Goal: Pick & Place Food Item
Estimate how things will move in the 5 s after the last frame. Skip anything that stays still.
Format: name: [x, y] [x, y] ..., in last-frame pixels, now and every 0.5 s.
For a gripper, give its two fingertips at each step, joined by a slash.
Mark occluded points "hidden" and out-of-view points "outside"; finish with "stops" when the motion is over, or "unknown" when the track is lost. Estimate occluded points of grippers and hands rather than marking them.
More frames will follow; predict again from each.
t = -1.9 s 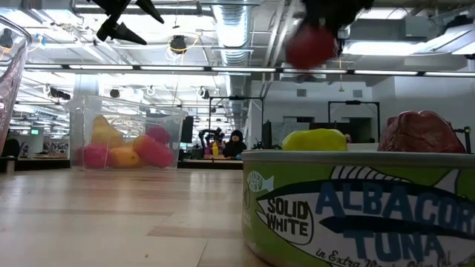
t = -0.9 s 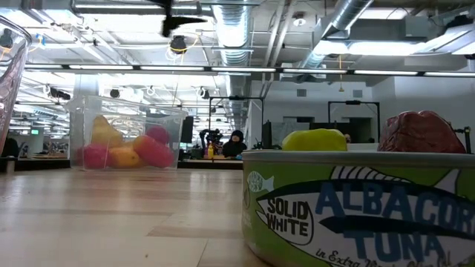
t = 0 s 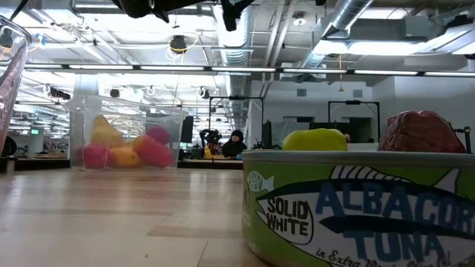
dark red apple: hidden hidden hidden hidden hidden hidden hidden [221, 7] [138, 58] [126, 96] [121, 118]
robot's left gripper: outside outside outside outside outside outside outside [235, 13]/outside [130, 75]/[147, 71] [115, 107]/[132, 109] [113, 110]/[131, 112]

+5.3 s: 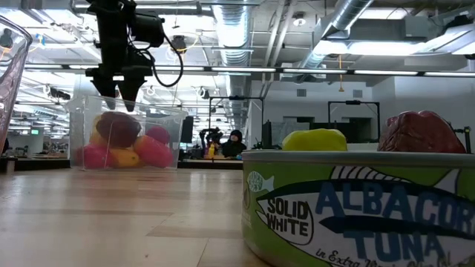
small red fruit: hidden hidden hidden hidden hidden hidden [242, 69] [158, 46] [107, 59] [102, 81] [99, 90]
robot's left gripper: [114, 110]/[131, 112] [145, 60]/[161, 44] [231, 46]/[240, 21] [274, 113]/[285, 97] [273, 157]/[284, 148] [261, 172]/[270, 168] [264, 110]/[272, 100] [156, 44]/[165, 39] [98, 67]/[110, 68] [102, 91]/[112, 95] [97, 96]/[107, 99]
robot's right gripper: outside outside/[308, 8] [341, 18]/[340, 51] [363, 23]/[362, 61] [364, 20]/[364, 60] [361, 22]/[362, 61] [362, 23]/[361, 61] [363, 23]/[360, 60] [351, 26]/[351, 61] stops

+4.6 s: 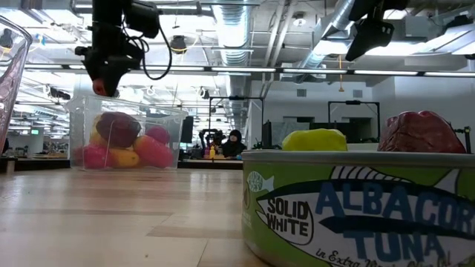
small red fruit: [102, 87] [98, 91] [94, 97] [90, 114] [86, 130] stops
robot's left gripper: [101, 94]/[110, 97] [96, 96]/[106, 100] [94, 96]/[104, 100] [110, 89]/[125, 86] [157, 34]/[168, 14] [160, 33]/[171, 11] [160, 33]/[171, 11] [160, 32]/[171, 11] [160, 32]/[172, 10] [160, 32]/[172, 10] outside
robot's right gripper: [348, 24]/[348, 60] [349, 25]/[347, 60] [349, 25]/[347, 60] [358, 23]/[357, 61] [420, 72]/[405, 108] [401, 92]/[381, 118] [414, 151]/[393, 160] [396, 85]/[382, 107] outside outside outside

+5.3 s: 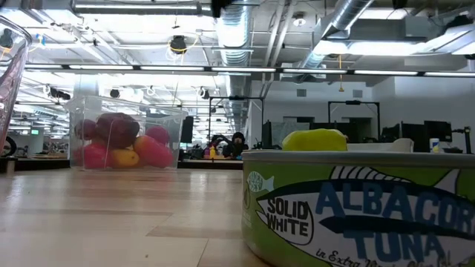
reddish-brown meat chunk: hidden hidden hidden hidden hidden hidden [253, 5] [214, 37] [165, 76] [135, 107] [133, 124]
robot's left gripper: outside outside outside outside outside outside [273, 10]/outside [158, 48]/[175, 43] [130, 88]/[148, 92] [126, 103]/[145, 109] [129, 101]/[147, 107]

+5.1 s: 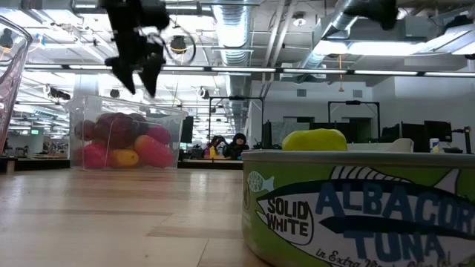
bright pinkish-red fruit: hidden hidden hidden hidden hidden [413, 35] [338, 8] [321, 4] [316, 1] [309, 0] [300, 0]
robot's left gripper: [134, 95]/[153, 98] [154, 27]/[170, 9] [159, 35]/[176, 18] [162, 40]/[180, 24] [162, 40]/[180, 23] [174, 34]/[189, 7] [235, 9]/outside [283, 21]/outside [298, 21]/outside [298, 7]/outside [298, 7]/outside
robot's right gripper: outside/[343, 12] outside/[426, 78] outside outside outside outside/[370, 36] outside/[322, 15] outside/[316, 12] outside/[312, 3] outside outside/[287, 1]

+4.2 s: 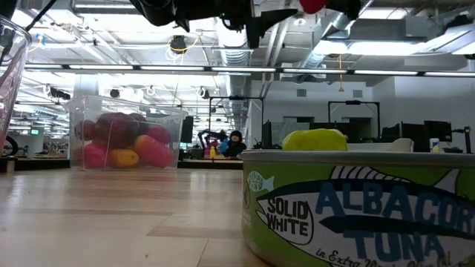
bright pinkish-red fruit: [314, 0] [305, 0] [296, 0] [292, 0] [291, 0] hidden hidden [100, 76] [95, 95] [91, 106] [91, 109]
robot's left gripper: [297, 7]/outside [298, 7]/outside [299, 5]/outside [299, 0]/outside outside outside [110, 52]/[127, 49] [88, 80]/[102, 90] [90, 90]/[102, 100] [83, 106]/[94, 117] [84, 100]/[99, 113]
robot's right gripper: outside/[309, 0] outside outside/[287, 1] outside/[287, 2] outside outside outside outside outside stops

